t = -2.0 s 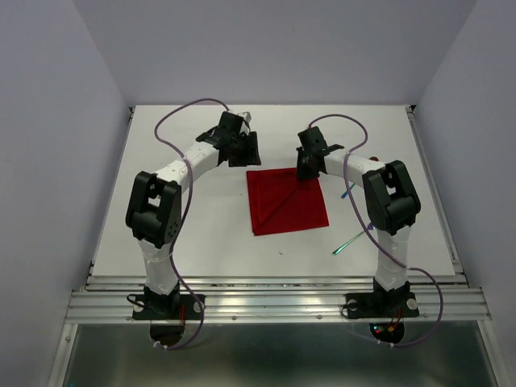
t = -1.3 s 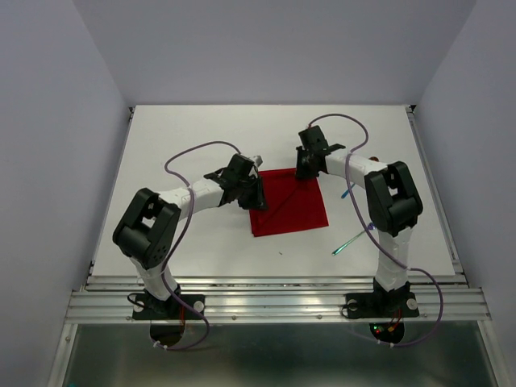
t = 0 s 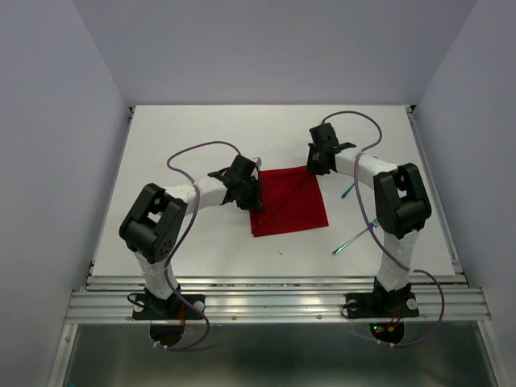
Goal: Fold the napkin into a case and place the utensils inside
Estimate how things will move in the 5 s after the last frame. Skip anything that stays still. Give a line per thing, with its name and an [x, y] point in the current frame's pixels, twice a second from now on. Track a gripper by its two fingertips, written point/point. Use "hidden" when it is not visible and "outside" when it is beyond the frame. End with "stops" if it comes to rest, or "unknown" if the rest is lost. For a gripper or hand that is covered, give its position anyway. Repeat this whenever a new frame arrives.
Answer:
robot's left gripper: [260, 209]/[263, 209] [261, 208]/[264, 208] [262, 207]/[265, 207] [263, 200]/[266, 200] [262, 199]/[265, 199] [262, 203]/[265, 203] [268, 211]/[270, 211] [262, 213]/[264, 214] [260, 207]/[262, 207] [252, 188]/[252, 188] [255, 186]/[255, 186]
robot's right gripper: [310, 171]/[310, 171] [308, 170]/[308, 170] [307, 170]/[307, 170] [307, 167]/[307, 167] [306, 165]/[306, 165] [309, 168]/[309, 168] [309, 169]/[309, 169] [310, 168]/[310, 168] [300, 181]/[300, 181] [282, 187]/[282, 187] [267, 183]/[268, 183]

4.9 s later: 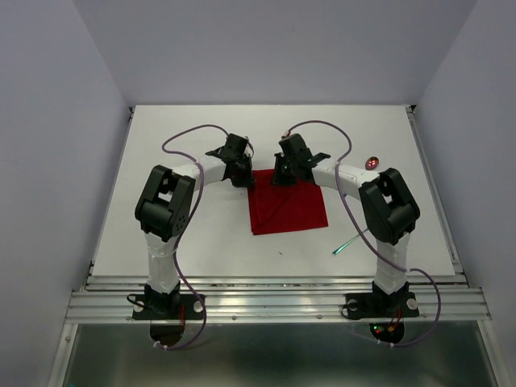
robot's right gripper: [270, 184]/[270, 184] [262, 185]/[262, 185] [262, 180]/[262, 180] [269, 183]/[270, 183] [267, 210]/[267, 210] [262, 220]/[262, 220] [257, 220]/[257, 220] [257, 225]/[257, 225] [258, 222]/[259, 222] [269, 204]/[269, 204] [274, 205]/[274, 205]

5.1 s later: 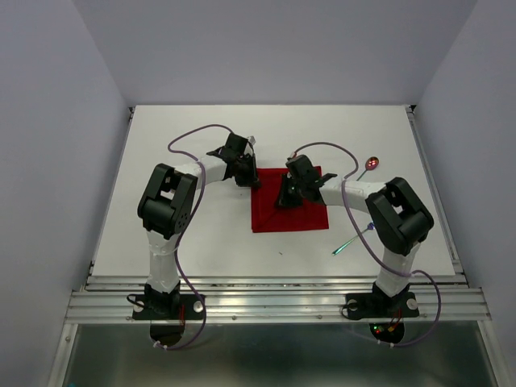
robot's left gripper: [261, 186]/[261, 186] [261, 186]/[261, 186] [261, 186]/[261, 186] [257, 184]/[257, 184] [248, 174]/[248, 174] [223, 186]/[223, 186] [217, 187]/[217, 187] [215, 189]/[215, 189] [213, 190]/[213, 190] [220, 196]/[235, 191] [230, 199]/[244, 192]
robot's right gripper: [274, 205]/[275, 205] [295, 189]/[295, 189] [309, 172]/[309, 173] [315, 159]/[316, 160] [311, 182]/[312, 182] [262, 217]/[264, 217] [250, 208]/[263, 205] [249, 219]/[255, 216] [260, 222]/[261, 221] [270, 232]/[283, 222] [263, 210]/[274, 206]

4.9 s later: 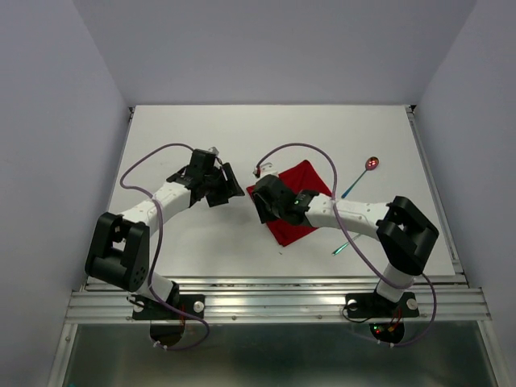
robot's left gripper: [229, 200]/[244, 193] [235, 203]/[248, 196] [241, 206]/[254, 198] [247, 209]/[261, 199] [257, 201]/[262, 197] [256, 199]/[258, 197] [254, 198]/[259, 196] stops
robot's right gripper: [261, 212]/[273, 207] [263, 217]/[275, 212] [270, 217]/[270, 217] [268, 214]/[268, 214] [267, 213]/[267, 213] [267, 214]/[279, 210] [304, 177]/[315, 180] [297, 167]/[307, 171] [299, 167]/[301, 168] [299, 168]/[302, 170] [297, 166]/[308, 171]

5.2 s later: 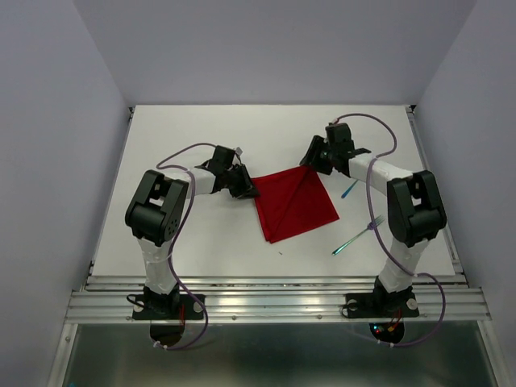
red cloth napkin: [293, 202] [293, 202] [293, 202] [293, 202] [293, 202] [294, 199] [259, 193] [204, 190] [151, 194] [151, 199] [171, 207]
robot's left gripper: [258, 195]/[260, 194] [259, 195]/[259, 195] [259, 193]/[259, 193] [260, 192]/[260, 192] [260, 192]/[260, 192] [260, 192]/[260, 192] [252, 190]/[252, 190] [189, 164]/[189, 164] [133, 153]/[133, 153] [144, 169]/[144, 169] [172, 169]/[172, 169]
robot's right gripper: [300, 164]/[311, 168] [275, 196]/[288, 195] [259, 228]/[277, 219] [260, 232]/[274, 224] [260, 228]/[270, 223] [271, 228]/[274, 226] [262, 226]/[262, 226] [195, 203]/[195, 203] [145, 203]/[145, 203] [156, 218]/[156, 218] [188, 212]/[188, 212]

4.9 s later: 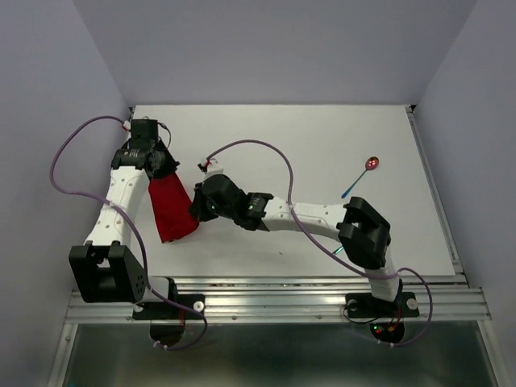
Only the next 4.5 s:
red cloth napkin: [172, 208] [164, 202] [157, 195] [203, 216] [219, 214] [231, 214] [239, 209] [247, 199] [250, 199] [250, 197]
robot's left gripper: [173, 169]/[173, 169] [134, 161]/[134, 161] [158, 158]/[158, 158] [228, 184]/[228, 184] [247, 186]/[247, 186] [259, 188]/[259, 188] [265, 185]/[265, 185] [267, 173]/[267, 173] [270, 174]/[275, 174] [267, 172]/[285, 171]
robot's right gripper: [188, 213]/[188, 213] [153, 208]/[153, 208] [161, 211]/[161, 211] [227, 227]/[227, 227] [246, 226]/[246, 226] [256, 229]/[256, 229] [261, 228]/[264, 228] [260, 238]/[278, 238] [287, 224]/[305, 228] [297, 224]/[316, 229]

